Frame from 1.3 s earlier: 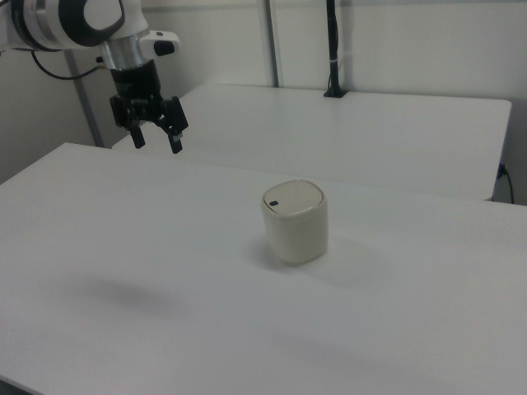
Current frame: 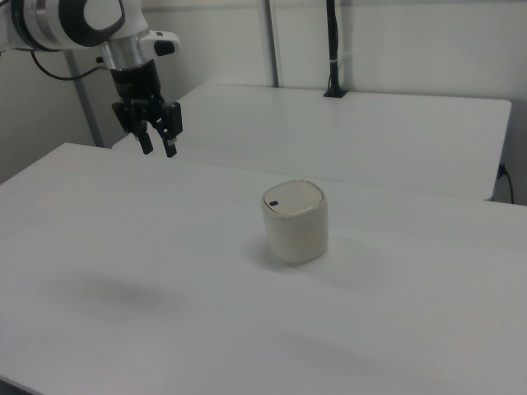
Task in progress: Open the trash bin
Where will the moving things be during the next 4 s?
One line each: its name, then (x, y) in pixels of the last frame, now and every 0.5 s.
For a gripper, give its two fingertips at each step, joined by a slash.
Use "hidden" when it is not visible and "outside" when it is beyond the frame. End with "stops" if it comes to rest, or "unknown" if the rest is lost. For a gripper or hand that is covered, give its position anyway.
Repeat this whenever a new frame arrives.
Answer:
gripper: (174, 155)/(150, 152) (164, 157)/(164, 157) (205, 162)/(205, 162) (266, 175)/(266, 175) (285, 193)/(285, 193) (283, 200)/(283, 200) (234, 182)/(233, 182) (189, 158)/(188, 158) (190, 157)/(168, 154)

